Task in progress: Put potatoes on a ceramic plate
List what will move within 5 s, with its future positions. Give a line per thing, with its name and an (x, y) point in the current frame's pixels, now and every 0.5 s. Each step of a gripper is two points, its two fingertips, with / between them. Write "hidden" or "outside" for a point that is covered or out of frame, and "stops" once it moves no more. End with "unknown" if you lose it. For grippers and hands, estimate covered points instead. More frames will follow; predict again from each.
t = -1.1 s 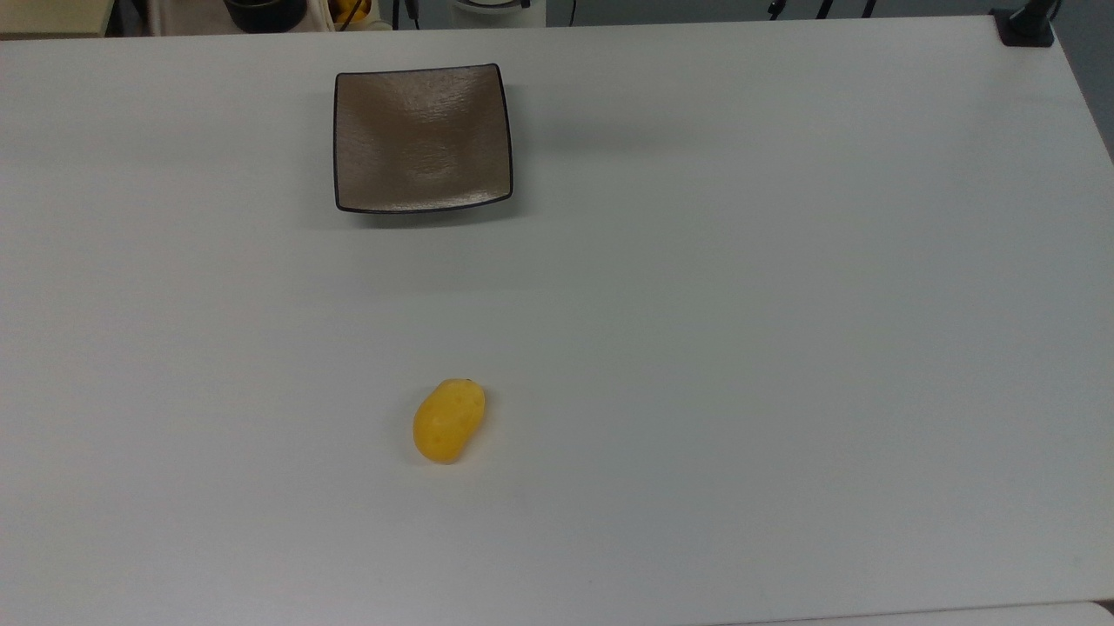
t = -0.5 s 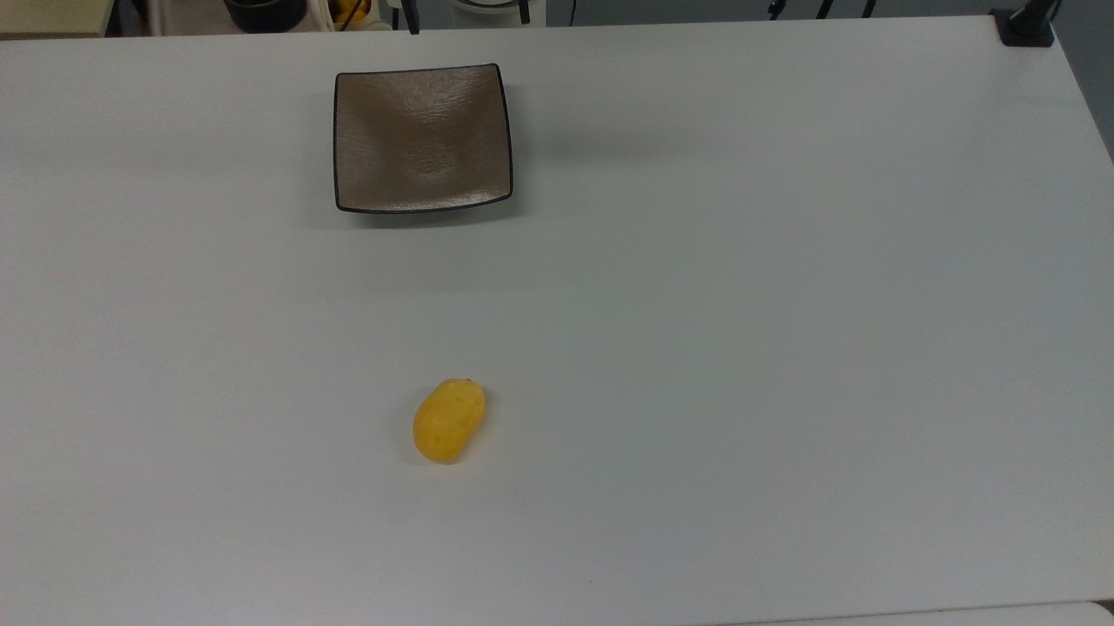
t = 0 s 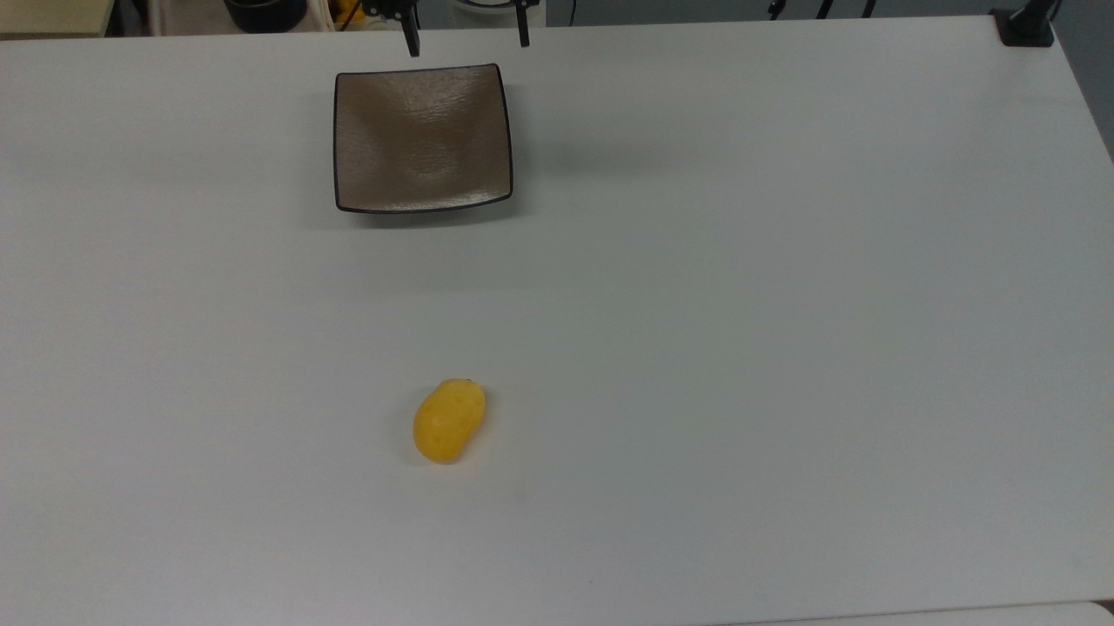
yellow potato: (449, 421) (449, 421) (449, 421) (449, 421) (449, 421) (449, 421) (436, 420) (431, 419) (429, 417) (423, 383) (407, 227)
black robot gripper: (414, 56)/(524, 45) (404, 115)/(513, 110) (391, 202)/(498, 201) (382, 297)/(485, 302) (373, 362)/(471, 372) (376, 395)/(468, 406) (381, 416)/(471, 425) (389, 421)/(471, 429) (398, 426)/(460, 431) (389, 393)/(457, 399) (369, 238)/(444, 247)

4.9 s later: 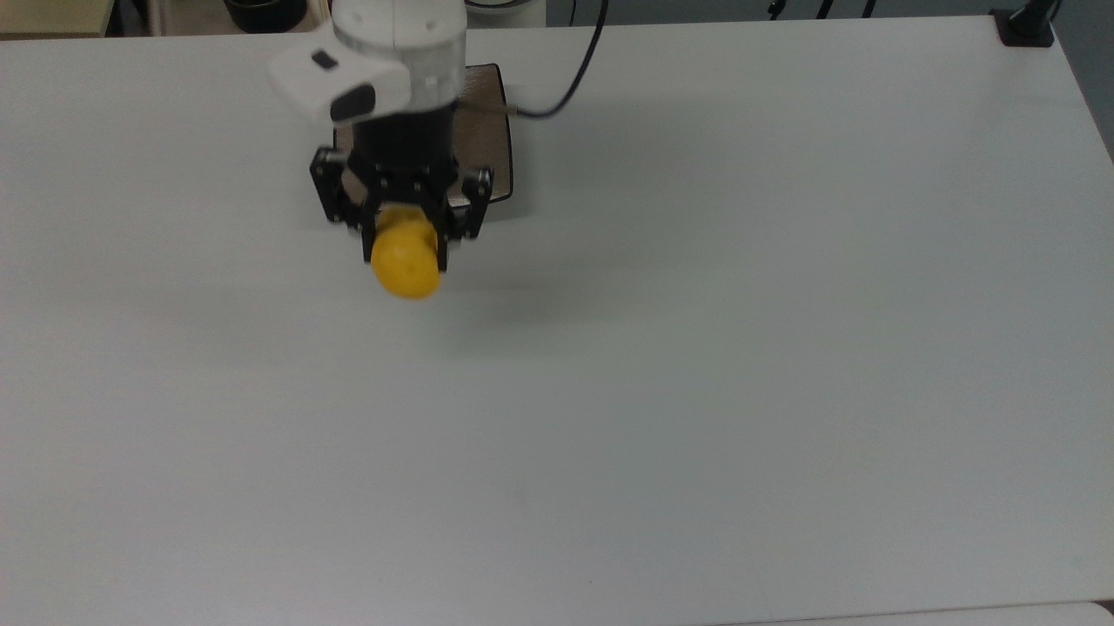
yellow potato: (406, 250) (418, 99) (431, 63) (440, 108) (438, 137) stops
black robot gripper: (367, 261)/(442, 271) (382, 111)/(457, 114) (399, 77)/(466, 73) (411, 119)/(472, 115) (412, 148)/(467, 145) (392, 150)/(465, 149) (376, 124)/(468, 129) (425, 23)/(531, 21) outside (435, 59)/(545, 47) (433, 57)/(543, 45)

